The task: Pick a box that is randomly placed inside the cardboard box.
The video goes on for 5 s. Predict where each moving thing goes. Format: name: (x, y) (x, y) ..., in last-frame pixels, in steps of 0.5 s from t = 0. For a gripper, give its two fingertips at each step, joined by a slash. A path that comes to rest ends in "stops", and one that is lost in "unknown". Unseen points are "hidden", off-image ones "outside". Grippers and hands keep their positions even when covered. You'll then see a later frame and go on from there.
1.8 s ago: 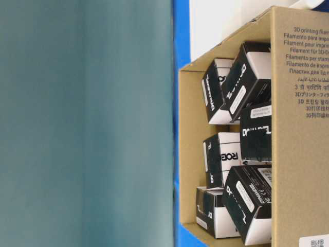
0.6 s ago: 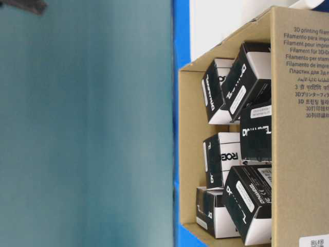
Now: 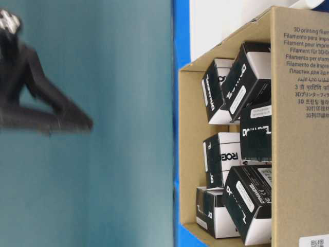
black and white Dynamixel box: (253, 204) (253, 204) (253, 204) (253, 204) (253, 204) (234, 205) (201, 207) (168, 209) (136, 151) (104, 78) (105, 28)
black and white Dynamixel box: (261, 132) (261, 132) (261, 132) (261, 132) (261, 132) (261, 131) (261, 128) (261, 126) stops
black robot gripper: (91, 125)/(87, 127) (141, 174)/(135, 177) (176, 178)/(162, 194) (227, 186)/(197, 217) (263, 189)/(224, 226) (248, 192)/(212, 224) (211, 197)/(179, 224) (175, 202)/(146, 224) (141, 146)/(117, 166) (109, 75)/(88, 92) (109, 27)/(91, 42)

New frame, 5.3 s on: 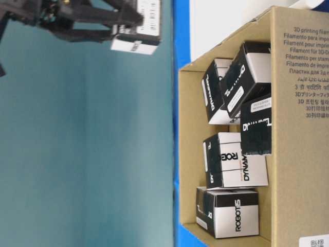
black and white Dynamixel box: (137, 22) (178, 27) (201, 27) (210, 25) stops
black robot gripper: (142, 20)/(124, 34) (185, 25)/(166, 39) (209, 26)/(188, 38) (218, 24)/(197, 36) (221, 23)/(196, 35) (218, 26)/(192, 37) (167, 31)/(147, 41) (103, 36)/(90, 44) (64, 26)/(55, 31) (32, 10)/(25, 14) (12, 1)/(6, 4)

